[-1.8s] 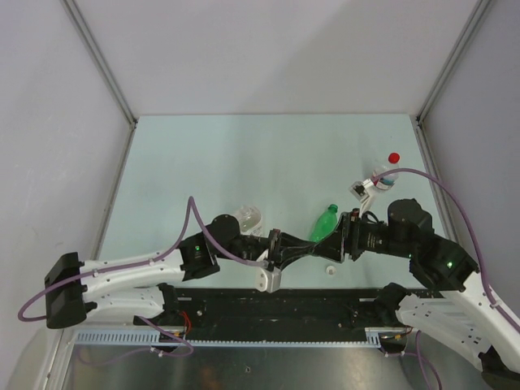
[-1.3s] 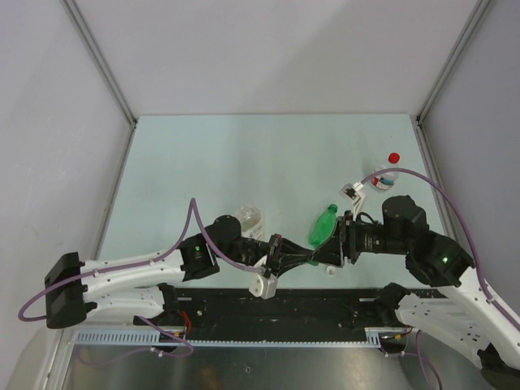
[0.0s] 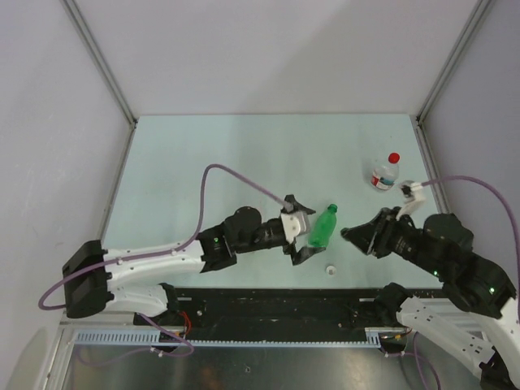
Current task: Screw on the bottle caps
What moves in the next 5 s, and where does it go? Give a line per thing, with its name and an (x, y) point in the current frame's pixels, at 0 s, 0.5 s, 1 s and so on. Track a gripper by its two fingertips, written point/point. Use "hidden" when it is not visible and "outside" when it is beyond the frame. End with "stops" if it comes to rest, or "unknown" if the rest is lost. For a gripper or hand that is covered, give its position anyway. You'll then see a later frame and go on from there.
green plastic bottle: (323, 227) (323, 227) (323, 227) (321, 225) (325, 218) (321, 202) (307, 215) (296, 246) (295, 247) (293, 249) (292, 250)
green bottle cap: (344, 232) (372, 218) (375, 218) (376, 218) (376, 219) (371, 218) (352, 223) (327, 235) (320, 233) (315, 237) (312, 238)
robot's left gripper: (315, 213)/(325, 246) (310, 206)/(331, 218) (310, 221)/(332, 232) (315, 225)/(329, 233) (321, 222)/(333, 231) (313, 205)/(326, 217) (303, 225)/(311, 243) (298, 241)/(301, 262) (298, 239)/(301, 261) (299, 242)/(301, 263) (297, 244)/(299, 266)
robot's right gripper: (343, 230)/(349, 229) (372, 215)/(380, 216) (375, 214)/(383, 215) (375, 215)/(383, 216) (376, 215)/(384, 216) (373, 215)/(381, 215) (341, 223)/(348, 219) (324, 234)/(328, 230) (319, 233)/(323, 227) (313, 237)/(317, 231) (310, 239)/(313, 232)

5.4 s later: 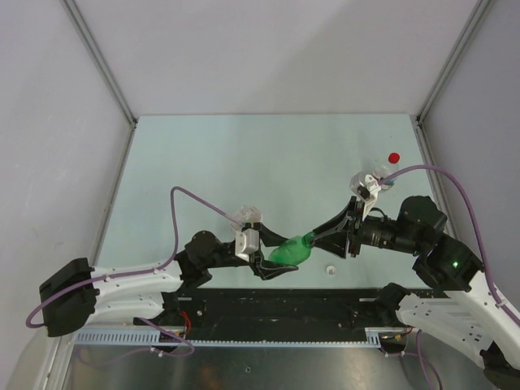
green plastic bottle: (292, 251) (294, 241) (297, 235) (301, 227) (299, 228) (290, 249) (284, 266) stops
green bottle cap: (310, 239) (310, 227) (312, 220) (317, 211) (315, 213) (305, 240) (300, 260) stops
robot's left gripper: (297, 244)/(298, 266) (297, 235)/(302, 254) (297, 228)/(304, 246) (302, 222)/(309, 240) (304, 211)/(311, 230) (293, 251)/(291, 273) (291, 259)/(287, 280) stops
robot's right gripper: (309, 239)/(311, 232) (308, 226)/(313, 221) (310, 218)/(316, 215) (309, 221)/(320, 217) (311, 242)/(327, 222) (320, 271)/(323, 234) (308, 270)/(305, 237) (303, 271)/(299, 243) (301, 273)/(296, 250) (300, 268)/(297, 253) (300, 266)/(298, 254)

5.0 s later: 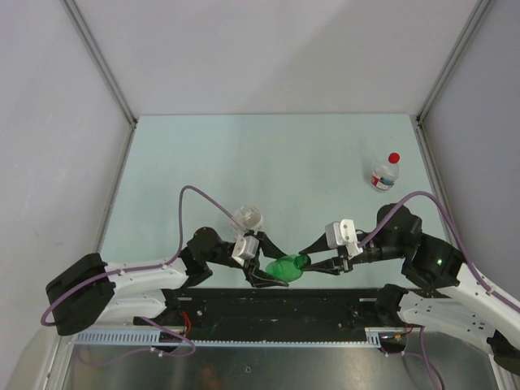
green plastic bottle: (286, 268) (284, 265) (283, 248) (285, 236) (288, 233) (288, 232) (291, 228) (292, 225) (290, 252) (288, 262) (288, 263)
green bottle cap: (302, 262) (299, 256) (296, 237) (300, 224) (302, 220) (305, 219) (309, 213) (308, 211) (307, 244) (306, 257) (305, 259)
robot's left gripper: (293, 261)/(289, 282) (290, 265)/(286, 285) (288, 243)/(290, 262) (286, 231)/(291, 249) (288, 228)/(293, 246) (290, 226)/(296, 245) (294, 221)/(300, 241) (296, 217)/(301, 237) (296, 245)/(294, 266) (294, 257)/(290, 277) (293, 257)/(289, 277)
robot's right gripper: (300, 266)/(298, 255) (296, 267)/(295, 256) (292, 237)/(297, 229) (297, 221)/(305, 218) (299, 217)/(307, 214) (302, 216)/(310, 214) (291, 222)/(306, 216) (294, 238)/(314, 218) (323, 269)/(329, 232) (309, 272)/(309, 244) (306, 270)/(306, 249)

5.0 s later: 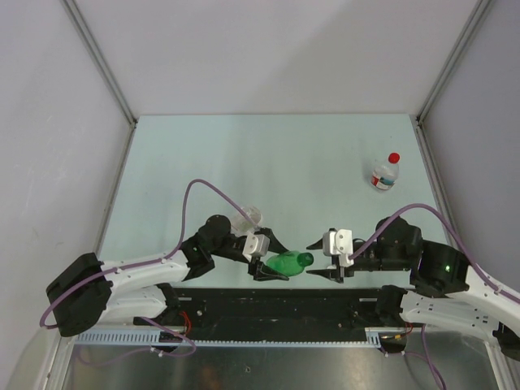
green plastic bottle: (288, 263) (287, 262) (286, 248) (292, 229) (295, 224) (293, 232) (288, 252) (288, 259) (288, 260) (288, 259) (289, 239)
green bottle cap: (305, 259) (305, 257) (303, 243) (306, 222) (311, 215) (308, 225) (303, 249) (304, 258) (305, 259) (305, 257) (305, 234)
robot's left gripper: (293, 257)/(289, 277) (294, 257)/(290, 277) (290, 240)/(291, 260) (292, 221)/(298, 239) (298, 211)/(305, 229) (297, 227)/(301, 248) (294, 249)/(292, 270) (296, 251)/(293, 271) (297, 253)/(293, 273) (297, 252)/(293, 273) (292, 236)/(294, 256)
robot's right gripper: (306, 270)/(306, 249) (305, 263)/(306, 253) (301, 247)/(304, 238) (304, 223)/(311, 221) (302, 226)/(319, 222) (313, 250)/(329, 224) (305, 271)/(307, 237) (298, 276)/(297, 244) (303, 269)/(303, 248) (304, 264)/(304, 252) (302, 245)/(306, 235)

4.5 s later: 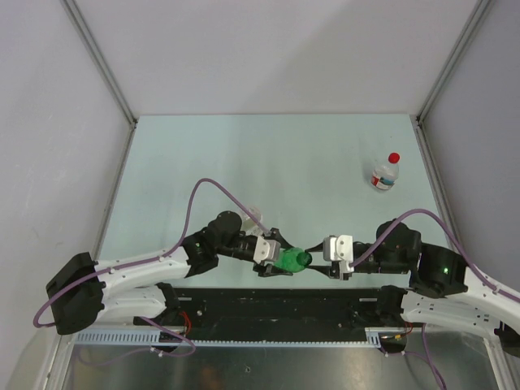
green plastic bottle: (288, 260) (289, 239) (295, 215) (298, 200) (297, 201) (281, 208) (272, 218) (263, 228) (262, 241) (269, 257) (275, 256)
green bottle cap: (305, 258) (305, 235) (309, 206) (313, 188) (307, 186) (299, 194) (298, 195) (298, 195) (299, 196) (300, 199) (296, 237)
robot's left gripper: (297, 252)/(293, 273) (293, 238)/(294, 257) (291, 208)/(299, 225) (293, 192)/(304, 208) (294, 194)/(305, 209) (284, 201)/(294, 218) (275, 217)/(283, 234) (262, 227)/(272, 241) (255, 233)/(265, 246) (268, 257)/(271, 274) (276, 253)/(277, 272)
robot's right gripper: (304, 265)/(304, 252) (302, 248)/(306, 238) (308, 206)/(316, 206) (300, 200)/(325, 208) (319, 198)/(343, 203) (338, 167)/(362, 177) (295, 188)/(313, 187) (294, 195)/(307, 193) (298, 196)/(306, 195) (300, 195)/(306, 191) (295, 244)/(298, 237)

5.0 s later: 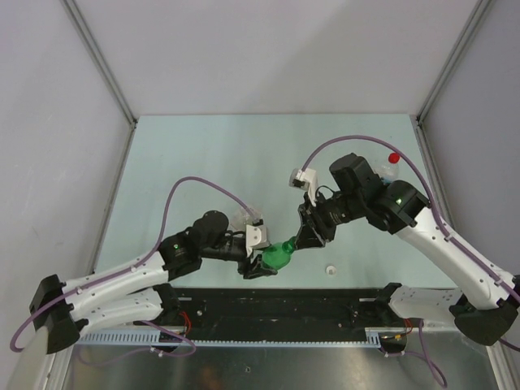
green plastic bottle: (275, 256) (277, 257) (277, 262) (279, 260) (282, 247) (287, 238) (294, 233) (297, 230) (299, 229) (296, 223) (297, 223)
green bottle cap: (296, 241) (293, 244) (293, 248) (292, 246) hidden hidden hidden hidden (305, 213) (300, 207) (302, 208)
robot's left gripper: (276, 252)/(277, 271) (277, 252)/(279, 271) (278, 258)/(278, 277) (279, 258)/(279, 276) (279, 242)/(283, 259) (286, 234)/(291, 251) (299, 228)/(302, 246) (304, 224)/(307, 243) (306, 223)/(308, 243) (298, 217)/(304, 236) (298, 217)/(304, 236)
robot's right gripper: (295, 245)/(297, 238) (292, 248)/(294, 241) (292, 252)/(294, 244) (290, 251)/(293, 243) (290, 234)/(297, 230) (297, 224)/(305, 221) (294, 225)/(312, 216) (304, 226)/(324, 206) (293, 215)/(311, 194) (302, 204)/(321, 193) (300, 208)/(319, 203)

